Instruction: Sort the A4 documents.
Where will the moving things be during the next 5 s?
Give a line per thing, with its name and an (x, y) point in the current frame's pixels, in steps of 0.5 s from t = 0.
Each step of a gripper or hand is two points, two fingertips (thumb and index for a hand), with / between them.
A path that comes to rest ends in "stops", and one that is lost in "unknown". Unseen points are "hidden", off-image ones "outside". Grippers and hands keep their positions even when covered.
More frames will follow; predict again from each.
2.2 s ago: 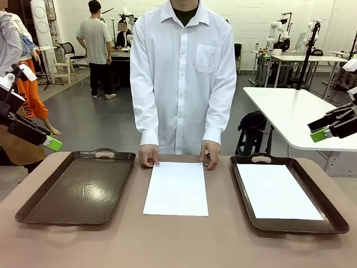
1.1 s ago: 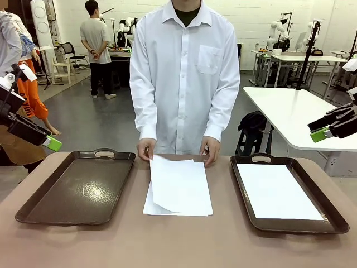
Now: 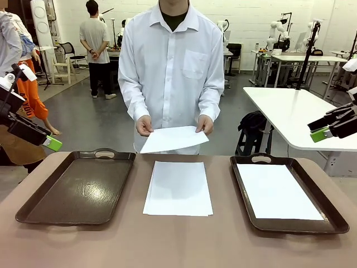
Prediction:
white A4 sheet: (175, 138) (177, 134) (182, 135) (183, 133) (186, 133) (188, 132) (186, 131) (187, 130) (188, 130) (185, 128) (185, 127)
hand on the left: (152, 131)/(151, 135) (132, 131)/(115, 138) (114, 138)/(97, 150) (110, 139)/(94, 152) (112, 138)/(96, 150) (114, 136)/(98, 149) stops
hand on the right: (197, 131)/(203, 133) (197, 129)/(204, 131) (200, 128)/(206, 130) (200, 126)/(208, 128) (204, 125)/(211, 127) (207, 123)/(214, 126) (205, 122)/(213, 125) stops
robot's left gripper: (58, 147)/(49, 137) (58, 147)/(49, 137) (58, 147)/(49, 137) (58, 147)/(49, 137) (58, 147)/(49, 137) (71, 146)/(61, 146) (109, 136)/(97, 146) (133, 125)/(123, 141) (147, 119)/(138, 136) (157, 115)/(150, 132) (163, 113)/(160, 132)

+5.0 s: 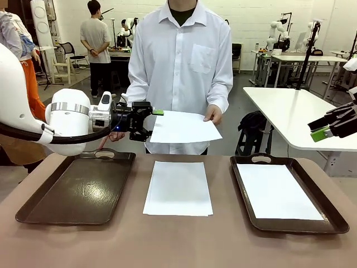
white A4 sheet: (185, 127) (187, 130) (186, 131) (186, 130) (186, 129) (184, 131) (177, 138) (173, 141) (175, 140) (165, 144) (139, 154)
hand on the right: (204, 120)/(212, 123) (206, 121)/(214, 125) (206, 123)/(215, 125) (206, 123)/(215, 125) (206, 122)/(215, 125) (207, 123)/(214, 126) (208, 128)/(211, 131) (208, 142)/(211, 145) (210, 153)/(214, 156) (206, 154)/(211, 156) (207, 154)/(212, 156)
robot's left gripper: (163, 113)/(160, 132) (168, 112)/(166, 132) (171, 116)/(170, 131) (173, 121)/(172, 126) (171, 124)/(171, 124) (171, 123)/(171, 124) (171, 123)/(171, 124) (171, 123)/(171, 124) (171, 123)/(171, 124) (171, 124)/(171, 124) (144, 132)/(144, 132)

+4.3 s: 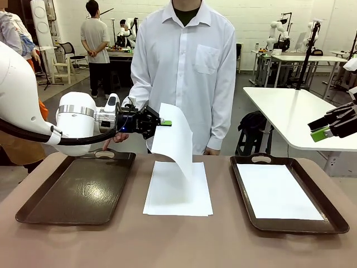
white A4 sheet: (175, 140) (150, 150) (124, 160) (110, 167) (102, 173) (98, 178) (92, 181) (89, 182) (88, 183) (87, 185) (86, 188)
hand on the left: (118, 138)/(104, 150) (118, 138)/(104, 150) (119, 138)/(104, 150) (119, 139)/(104, 150) (119, 139)/(104, 150) (119, 139)/(104, 150) (119, 138)/(104, 150) (119, 138)/(104, 149) (119, 137)/(104, 149) (140, 141)/(134, 146) (142, 149)/(138, 152)
robot's left gripper: (171, 123)/(171, 124) (158, 129)/(158, 130) (123, 138)/(123, 138) (104, 150)/(104, 150) (97, 155)/(97, 155) (90, 163)/(90, 163) (83, 167)/(83, 167) (79, 169)/(79, 169) (81, 170)/(76, 174) (80, 164)/(67, 174) (79, 159)/(62, 172)

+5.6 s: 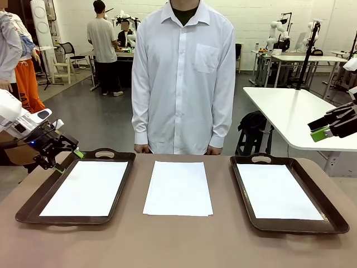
white A4 sheet: (180, 188) (180, 188) (180, 188) (180, 188) (180, 188) (180, 188) (180, 188) (180, 188) (180, 188) (178, 186) (175, 177)
hand on the left: (147, 151)/(142, 154) (147, 150)/(141, 154) (147, 151)/(141, 154) (146, 151)/(141, 154) (146, 151)/(140, 154) (146, 151)/(140, 154) (148, 151)/(142, 154) (154, 153)/(146, 156) (165, 156)/(153, 162) (165, 158)/(155, 162) (162, 155)/(155, 159)
hand on the right: (208, 154)/(213, 156) (207, 154)/(212, 156) (207, 154)/(212, 156) (207, 154)/(212, 156) (206, 154)/(211, 156) (206, 154)/(211, 156) (205, 153)/(210, 156) (203, 154)/(209, 158) (203, 156)/(210, 164) (200, 154)/(207, 159) (197, 147)/(202, 149)
robot's left gripper: (81, 158)/(64, 171) (81, 158)/(64, 171) (82, 158)/(65, 170) (88, 119)/(72, 125) (63, 108)/(58, 108) (55, 109)/(47, 103) (60, 118)/(55, 113) (56, 115)/(52, 111) stops

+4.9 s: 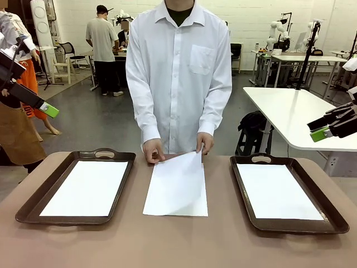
white A4 sheet: (176, 184) (171, 151) (170, 158) (173, 156) (176, 146) (181, 139) (184, 136) (186, 134) (189, 131) stops
hand on the left: (163, 160)/(157, 161) (156, 136)/(149, 151) (155, 136)/(147, 144) (155, 133)/(147, 137) (151, 130)/(148, 136) (122, 136)/(110, 144) (107, 140)/(88, 150) (112, 139)/(93, 149) (115, 138)/(95, 148) (116, 138)/(97, 148) (116, 138)/(99, 148)
hand on the right: (197, 152)/(204, 154) (194, 127)/(196, 132) (190, 132)/(196, 137) (190, 134)/(198, 137) (193, 133)/(200, 134) (198, 132)/(205, 132) (201, 131)/(209, 130) (204, 129)/(212, 129) (208, 128)/(216, 128) stops
robot's left gripper: (56, 114)/(52, 110) (56, 114)/(52, 110) (56, 114)/(52, 110) (56, 114)/(52, 110) (56, 114)/(52, 110) (56, 114)/(52, 110) (56, 114)/(52, 110) (56, 114)/(52, 111) (59, 113)/(54, 111) (94, 112)/(84, 121) (124, 111)/(116, 127)

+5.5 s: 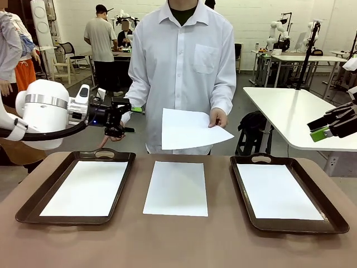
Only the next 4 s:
robot's left gripper: (140, 111)/(134, 130) (155, 116)/(149, 135) (164, 112)/(161, 133) (174, 112)/(171, 134) (178, 114)/(176, 132) (178, 117)/(177, 125) (177, 122)/(177, 122) stops

